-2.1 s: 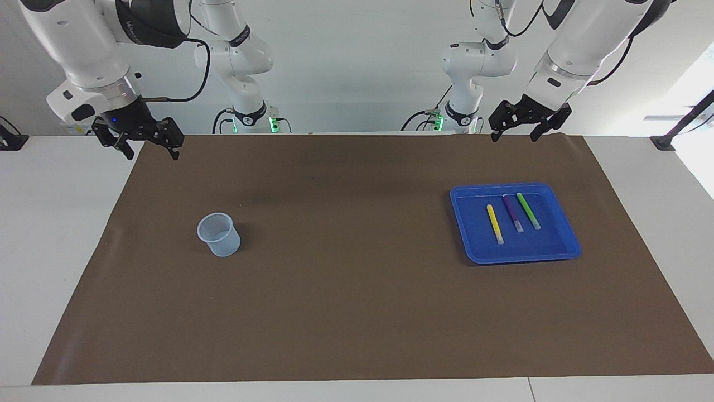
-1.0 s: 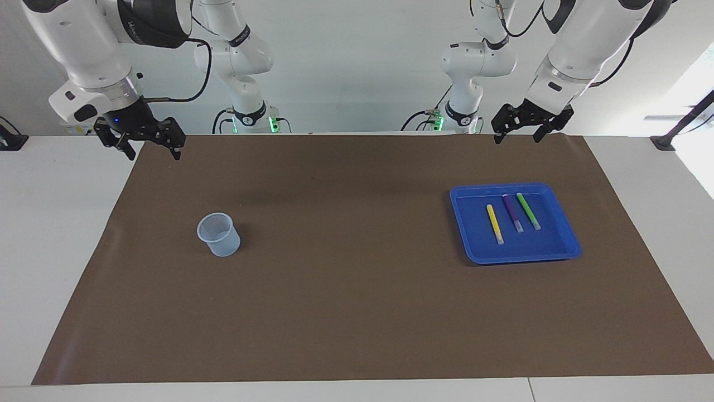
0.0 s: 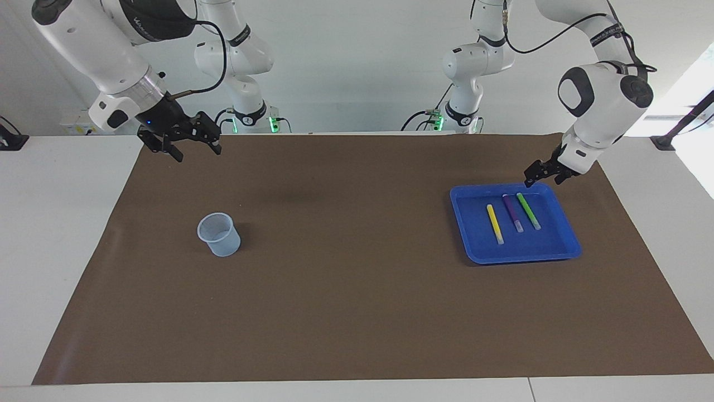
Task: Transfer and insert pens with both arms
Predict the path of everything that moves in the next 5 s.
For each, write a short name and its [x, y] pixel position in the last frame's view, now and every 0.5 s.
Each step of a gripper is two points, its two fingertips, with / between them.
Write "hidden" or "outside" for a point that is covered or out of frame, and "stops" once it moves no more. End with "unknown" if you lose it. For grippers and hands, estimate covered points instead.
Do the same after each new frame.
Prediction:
green pen: [529, 211] [529, 211] [529, 211] [529, 211] [529, 211] [530, 212] [531, 208] [498, 195] [451, 179] [407, 168] [383, 165]
robot's left gripper: [529, 186]/[557, 183] [525, 203]/[550, 201] [522, 212]/[544, 210] [521, 216]/[539, 214] [529, 216]/[533, 216] [529, 217]/[534, 216] [536, 214]/[540, 213] [503, 197]/[506, 194] [456, 178]/[456, 174] [404, 176]/[404, 170] [386, 171]/[384, 166]
robot's right gripper: [185, 158]/[220, 151] [234, 154]/[259, 150] [284, 148]/[305, 146] [290, 149]/[311, 145] [292, 150]/[314, 146] [303, 151]/[325, 146] [308, 152]/[327, 148] [327, 151]/[347, 148] [329, 151]/[349, 148] [329, 153]/[349, 150] [342, 152]/[362, 147]

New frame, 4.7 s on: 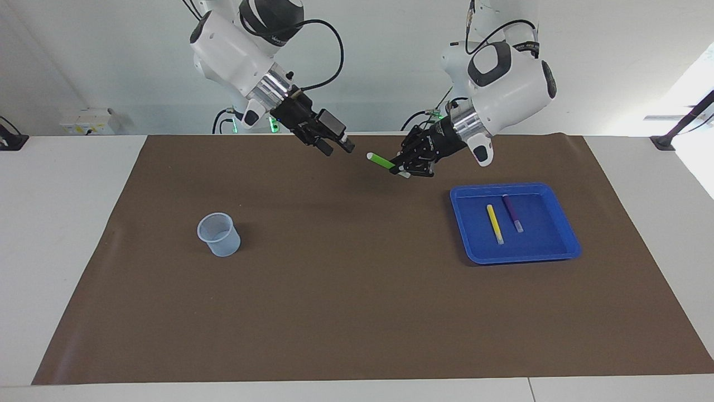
green pen: [388, 165] [378, 164] [376, 164] [374, 163] [374, 163] [374, 163] [374, 163] [374, 164] [366, 165] [334, 168] [262, 183]
robot's left gripper: [393, 172]/[392, 167] [382, 170]/[381, 165] [381, 170]/[380, 165] [379, 169]/[377, 164] [379, 169]/[377, 164] [379, 169]/[378, 164] [379, 170]/[377, 164] [377, 171]/[375, 165] [384, 178]/[374, 152] [407, 190]/[398, 164] [451, 197]/[450, 176]
robot's right gripper: [332, 153]/[352, 149] [342, 154]/[364, 148] [348, 153]/[371, 145] [356, 158]/[376, 150] [354, 160]/[374, 152] [354, 162]/[372, 154] [361, 161]/[369, 157] [361, 162]/[366, 160] [362, 160]/[367, 158] [325, 167]/[331, 165] [262, 176]/[269, 174]

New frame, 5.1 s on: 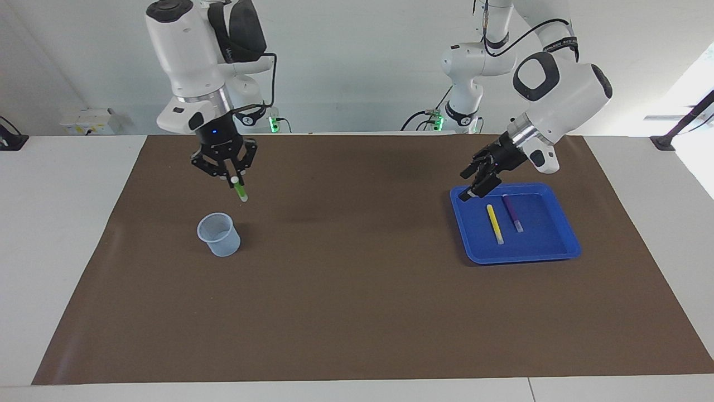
green pen: [239, 189] [216, 215] [216, 223] [219, 229] stops
purple pen: [513, 213] [513, 213] [513, 213] [513, 213] [513, 213] [513, 213] [514, 213] [518, 208] [508, 191] [451, 174] [390, 167]
robot's left gripper: [462, 198]/[462, 178] [491, 201]/[504, 187] [509, 210]/[535, 207] [505, 217]/[533, 219] [508, 220]/[531, 222] [506, 221]/[527, 223] [513, 223]/[518, 223] [519, 221]/[524, 221] [515, 201]/[520, 200] [455, 183]/[457, 179] [399, 179]/[398, 174]
robot's right gripper: [235, 185]/[242, 183] [211, 215]/[219, 213] [212, 222]/[220, 220] [215, 227]/[223, 224] [202, 225]/[230, 216] [214, 170]/[253, 153] [262, 157]/[296, 145] [308, 150]/[339, 143] [317, 151]/[346, 144] [319, 150]/[347, 143] [334, 151]/[362, 143]

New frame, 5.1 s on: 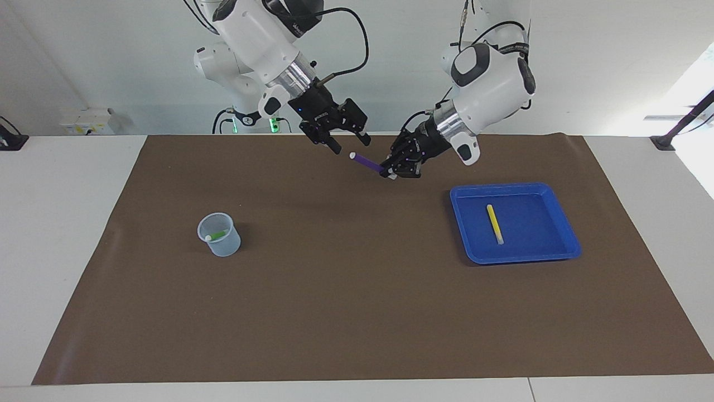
purple pen: [373, 166] [370, 160] [370, 161] [369, 161] [369, 162] [366, 161] [366, 161] [367, 161] [367, 161] [366, 160] [343, 163]
robot's left gripper: [383, 175]/[382, 170] [379, 170]/[378, 165] [377, 169]/[376, 164] [378, 170]/[376, 165] [377, 171]/[376, 166] [375, 170]/[373, 165] [375, 171]/[373, 166] [376, 171]/[374, 166] [376, 170]/[374, 165] [378, 172]/[374, 161] [392, 178]/[380, 151]
robot's right gripper: [341, 151]/[368, 143] [343, 156]/[366, 149] [343, 156]/[366, 150] [345, 157]/[364, 151] [347, 157]/[364, 152] [353, 157]/[370, 151] [355, 157]/[369, 153] [357, 158]/[365, 155] [358, 158]/[363, 156] [358, 158]/[363, 156] [341, 160]/[347, 157]

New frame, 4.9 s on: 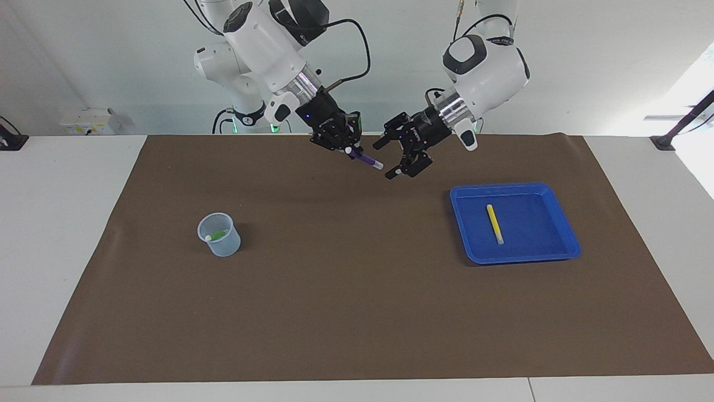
purple pen: [364, 159] [281, 178] [221, 201] [224, 217] [225, 232] stops
yellow pen: [495, 224] [495, 224] [495, 224] [495, 224] [495, 224] [495, 224] [495, 224] [496, 224] [502, 215] [497, 189] [452, 169]
robot's left gripper: [388, 176]/[376, 150] [413, 187]/[402, 162] [468, 196]/[463, 174] [489, 198]/[503, 185] [496, 209]/[522, 205] [484, 222]/[510, 221] [486, 224]/[506, 224] [494, 225]/[499, 225] [501, 216]/[506, 216] [494, 189]/[498, 188] [446, 171]/[447, 167]
robot's right gripper: [354, 156]/[360, 154] [277, 174]/[285, 172] [213, 199]/[220, 196] [220, 215]/[227, 212] [207, 218]/[226, 211] [195, 184]/[233, 168] [230, 165]/[264, 152] [259, 152]/[286, 141] [270, 146]/[295, 136] [296, 145]/[321, 137] [295, 146]/[321, 139]

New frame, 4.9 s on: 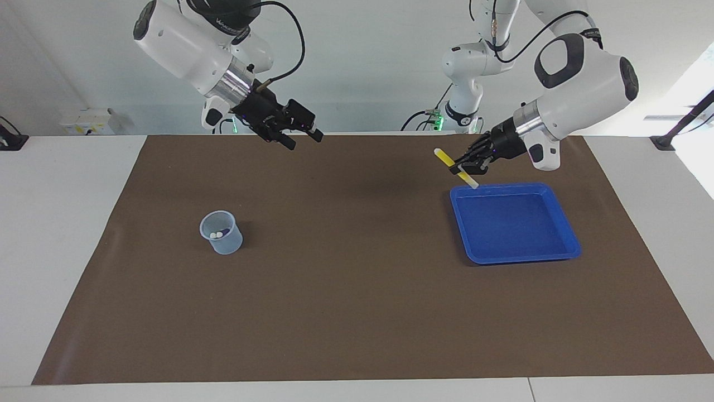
yellow pen: [456, 169] [418, 168] [390, 163] [385, 161] [382, 159] [381, 159] [380, 159] [379, 159] [339, 164] [264, 181] [223, 205]
robot's left gripper: [452, 171]/[453, 167] [419, 173]/[418, 168] [389, 168]/[388, 162] [384, 166]/[383, 160] [382, 164]/[381, 158] [379, 163]/[378, 157] [379, 163]/[378, 157] [381, 165]/[378, 156] [409, 177]/[400, 150] [452, 173]/[459, 152] [497, 154]/[522, 141]
robot's right gripper: [295, 146]/[321, 138] [310, 148]/[336, 140] [342, 149]/[368, 139] [360, 153]/[384, 143] [363, 154]/[380, 147] [365, 154]/[379, 149] [367, 154]/[375, 151] [368, 155]/[373, 153] [344, 160]/[350, 158] [254, 178]/[262, 176] [209, 207]/[216, 203]

